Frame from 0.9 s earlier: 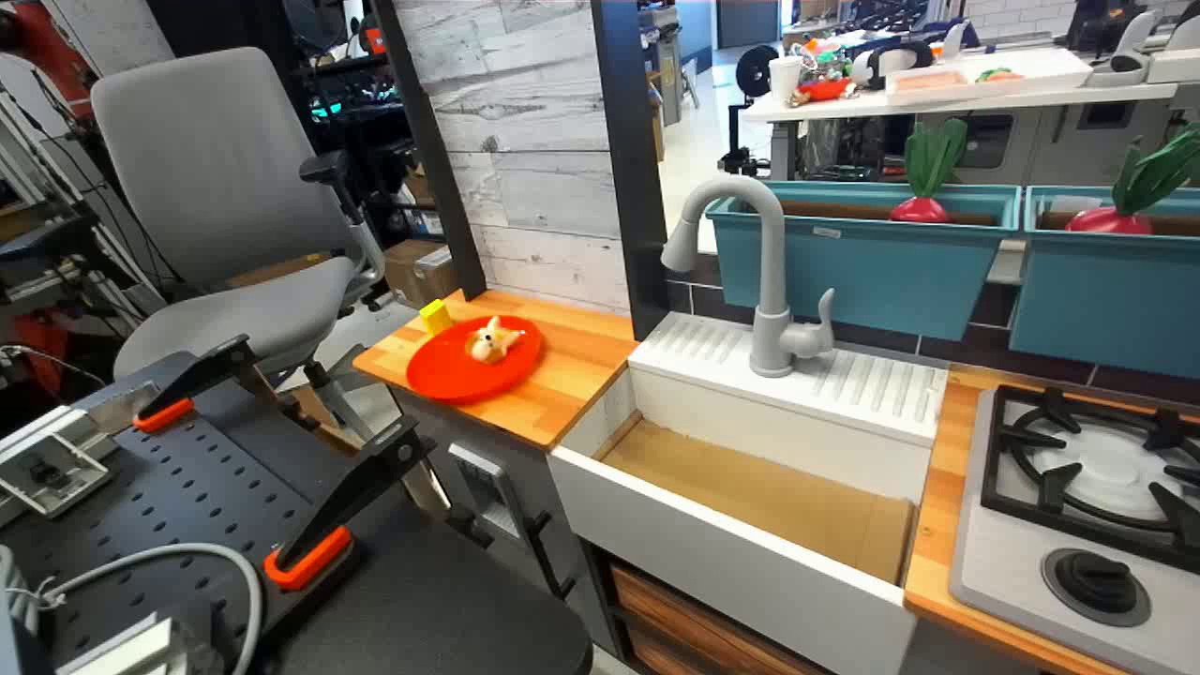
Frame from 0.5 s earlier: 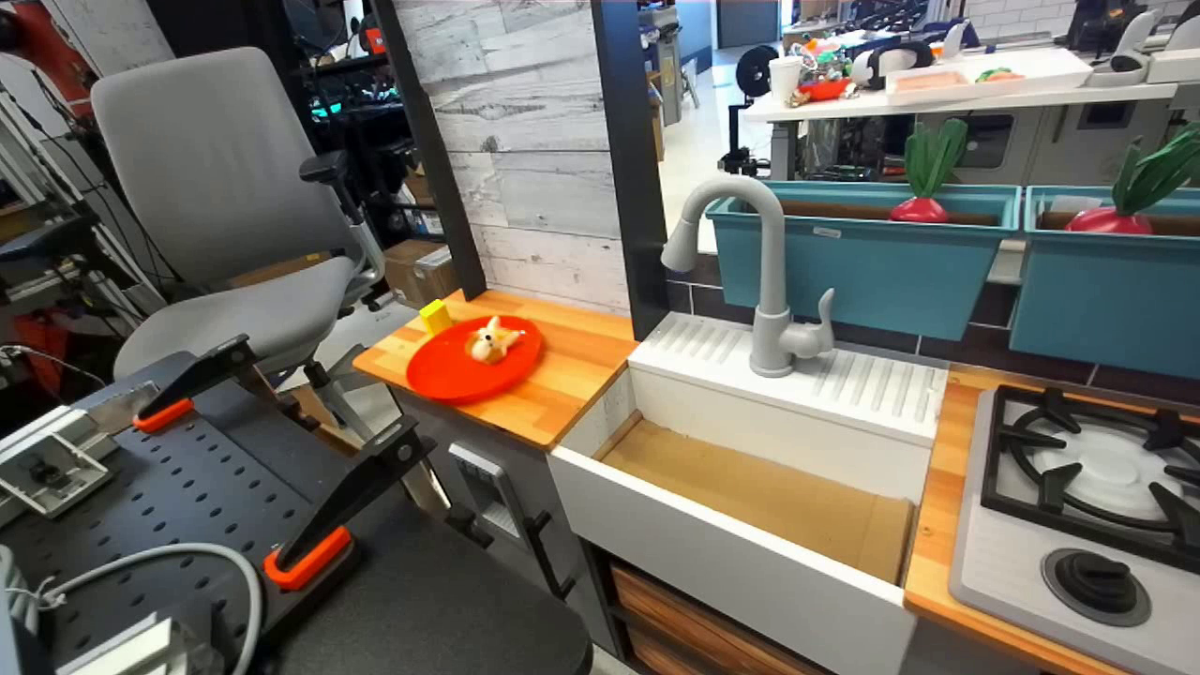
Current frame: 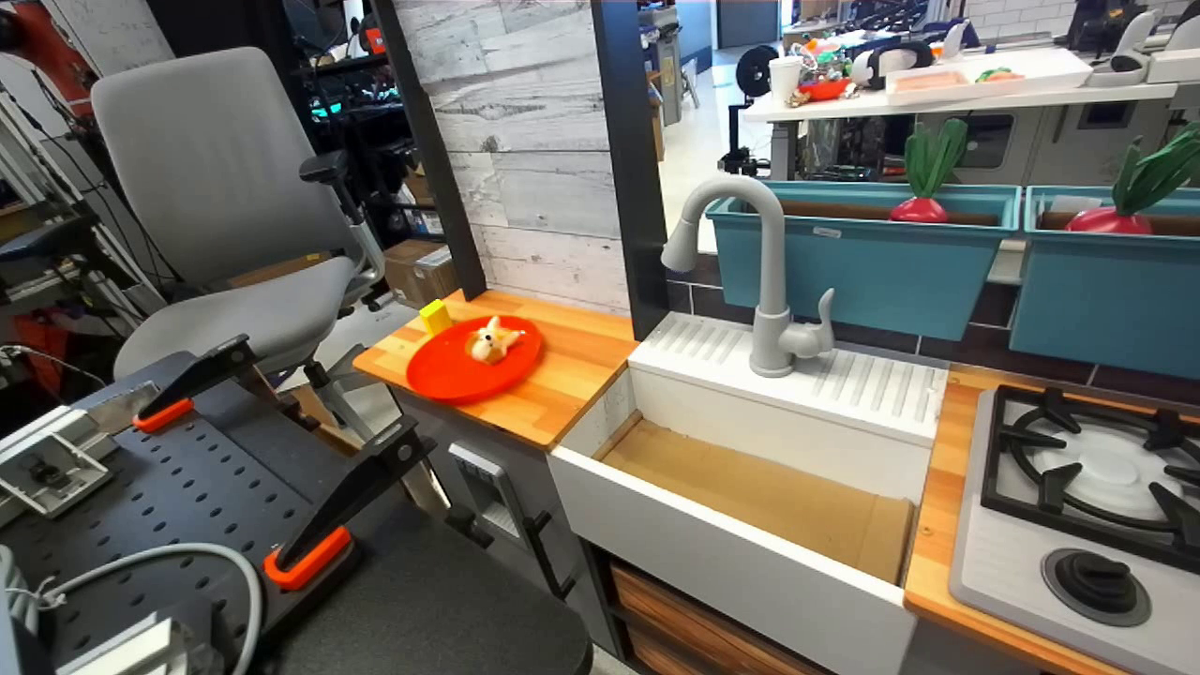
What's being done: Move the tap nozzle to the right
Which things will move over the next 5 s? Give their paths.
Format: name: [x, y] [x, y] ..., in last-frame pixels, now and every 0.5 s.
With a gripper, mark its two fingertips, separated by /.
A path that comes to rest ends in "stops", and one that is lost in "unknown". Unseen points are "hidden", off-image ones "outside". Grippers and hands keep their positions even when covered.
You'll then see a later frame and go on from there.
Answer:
gripper: outside outside outside outside outside [584, 101]/[539, 69] [617, 187]/[594, 144] [658, 205]/[650, 157] [681, 229]/[677, 181] [677, 239]/[675, 201] [688, 233]/[686, 220]

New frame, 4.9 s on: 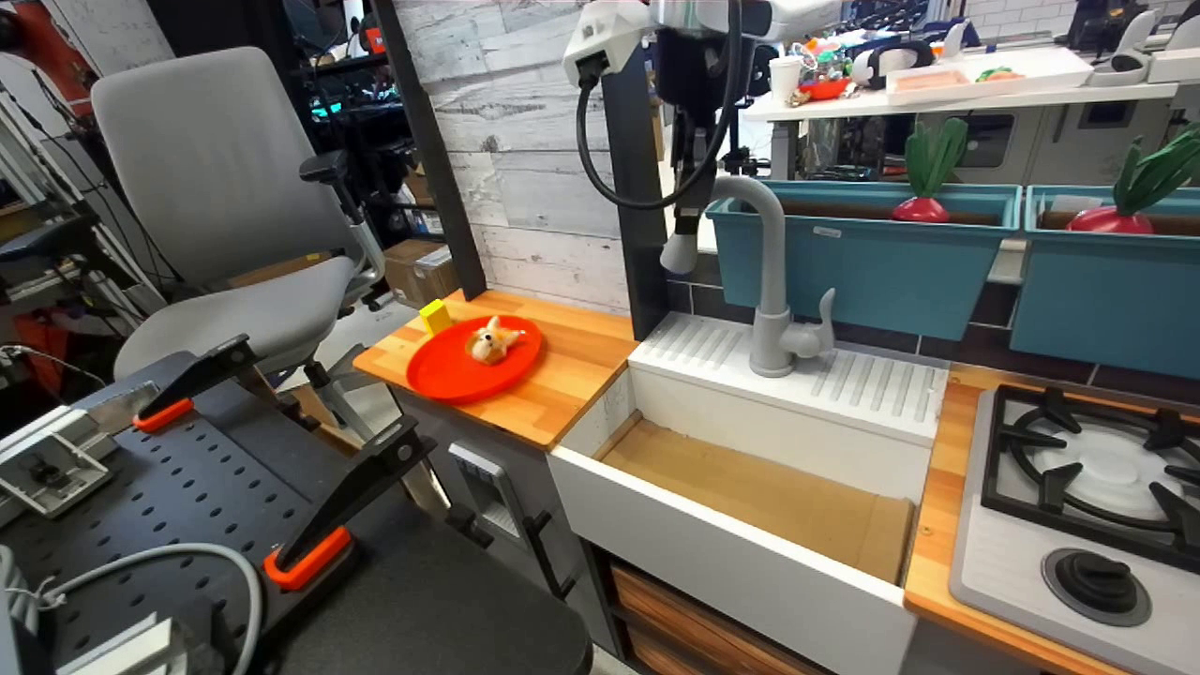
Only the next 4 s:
gray curved tap spout: [739, 232] [740, 237] [741, 241] [742, 245] [743, 248] [744, 249] [763, 263] stops
gripper: [686, 235]/[684, 221] [688, 233]/[687, 221] [690, 242]/[686, 231] [697, 248]/[689, 238] [701, 251]/[692, 242] [703, 253]/[693, 243] [860, 299]/[805, 279] outside/[1055, 299] [953, 265]/[810, 239]

